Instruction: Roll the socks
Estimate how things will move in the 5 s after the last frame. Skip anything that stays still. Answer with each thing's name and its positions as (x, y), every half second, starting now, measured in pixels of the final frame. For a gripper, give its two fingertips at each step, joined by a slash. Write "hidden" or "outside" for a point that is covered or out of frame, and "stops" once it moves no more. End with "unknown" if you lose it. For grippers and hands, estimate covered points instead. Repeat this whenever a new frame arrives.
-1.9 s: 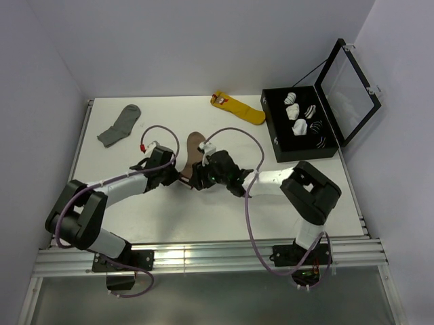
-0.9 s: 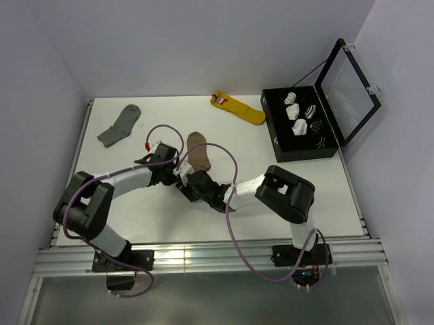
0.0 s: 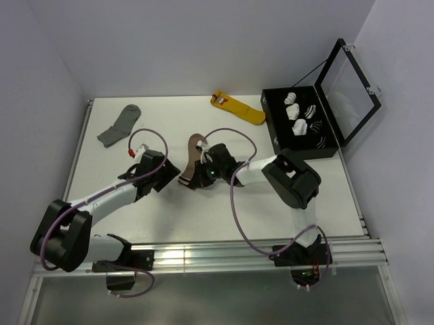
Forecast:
robot's left gripper: (168, 181)/(179, 171) (174, 184)/(184, 175) (180, 183)/(187, 176) (185, 180)/(186, 179) (184, 179)/(185, 178) (184, 179)/(185, 179) (184, 180)/(185, 179) (185, 180)/(186, 179) (185, 180)/(186, 179) (185, 180)/(186, 179) (175, 186)/(185, 178)
robot's right gripper: (190, 185)/(190, 185) (191, 186)/(191, 186) (191, 186)/(191, 186) (192, 182)/(198, 184) (189, 183)/(199, 177) (189, 193)/(197, 184) (189, 193)/(196, 185) (189, 192)/(197, 184) (187, 190)/(194, 182) (191, 186)/(191, 186) (192, 182)/(192, 182)

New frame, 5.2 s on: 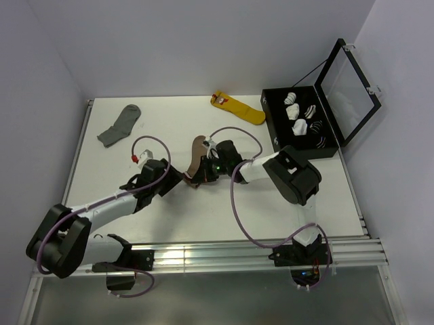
robot's left gripper: (172, 184)/(183, 175) (178, 182)/(187, 174) (183, 178)/(186, 175) (186, 176)/(186, 176) (186, 179)/(186, 179) (186, 180)/(186, 180) (177, 184)/(185, 179) (172, 180)/(180, 174) (179, 183)/(187, 177) (181, 179)/(189, 172) (187, 176)/(191, 173)
robot's right gripper: (192, 181)/(192, 181) (193, 181)/(193, 181) (193, 182)/(193, 182) (197, 181)/(202, 180) (191, 186)/(201, 178) (190, 190)/(195, 184) (191, 188)/(191, 188) (196, 182)/(196, 182) stops

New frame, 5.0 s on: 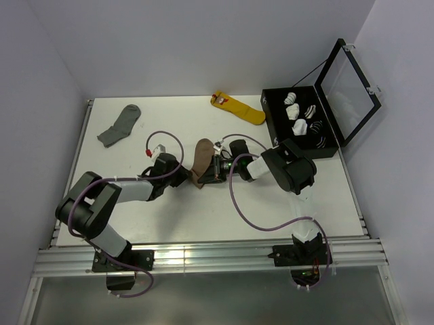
brown sock: (202, 162) (205, 161) (204, 164) (203, 166) (201, 167) (197, 171) stops
robot's left gripper: (187, 176)/(191, 173) (191, 173)/(192, 171) (187, 177)/(189, 176) (186, 179)/(188, 178) (177, 182)/(188, 176) (168, 185)/(179, 176) (174, 187)/(184, 179) (182, 182)/(186, 178) (183, 181)/(186, 179) stops
robot's right gripper: (199, 182)/(199, 182) (200, 176)/(207, 175) (191, 186)/(200, 178) (193, 193)/(199, 186) (193, 189)/(193, 189) (192, 190)/(192, 190) (194, 189)/(194, 189) (195, 188)/(195, 188) (196, 182)/(202, 179) (188, 191)/(196, 182) (191, 195)/(195, 188)

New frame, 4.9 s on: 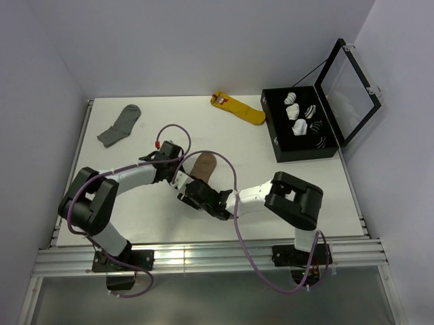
robot's left gripper: (186, 182)/(189, 181) (180, 185)/(188, 181) (167, 185)/(177, 177) (173, 183)/(182, 176) (176, 189)/(185, 182) (175, 188)/(183, 180) (176, 186)/(183, 178) (182, 181)/(183, 179) (183, 179)/(184, 178) stops
robot's right gripper: (190, 196)/(196, 187) (192, 193)/(193, 191) (191, 189)/(192, 188) (192, 191)/(192, 191) (192, 189)/(193, 190) (192, 190)/(193, 190) (192, 190)/(193, 190) (192, 189)/(194, 190) (192, 184)/(201, 177) (188, 195)/(196, 183) (191, 194)/(196, 185)

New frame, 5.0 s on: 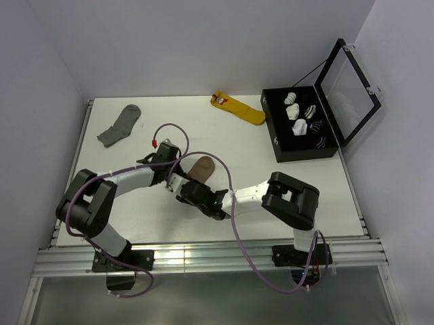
brown sock: (197, 174) (194, 174) (187, 175) (185, 177) (184, 178) (184, 178) (186, 178) (188, 177) (191, 175) (191, 175) (188, 177)
robot's left gripper: (184, 179)/(186, 178) (179, 180)/(185, 177) (165, 183)/(175, 176) (166, 191)/(175, 183) (168, 191)/(176, 182) (168, 191)/(174, 183) (173, 185)/(174, 184) (175, 181)/(177, 179) (178, 179)/(180, 178) (179, 179)/(181, 178) (175, 182)/(183, 178)
robot's right gripper: (192, 193)/(196, 186) (193, 189)/(193, 189) (191, 189)/(191, 189) (188, 190)/(188, 190) (187, 192)/(187, 192) (187, 192)/(187, 192) (187, 191)/(188, 191) (191, 188)/(200, 179) (180, 196)/(189, 181) (185, 193)/(190, 184) (188, 186)/(188, 186)

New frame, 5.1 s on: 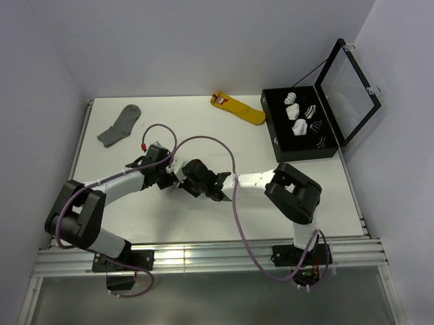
brown sock: (186, 177) (182, 182) (184, 182) (184, 182) (183, 182) stops
robot's left gripper: (173, 183)/(182, 178) (160, 189)/(170, 180) (165, 191)/(173, 182) (168, 189)/(177, 180) (168, 190)/(177, 180) (167, 186)/(175, 178) (172, 176)/(178, 172) (179, 174)/(184, 170) (170, 174)/(181, 166) (160, 186)/(170, 173) (166, 196)/(173, 184)

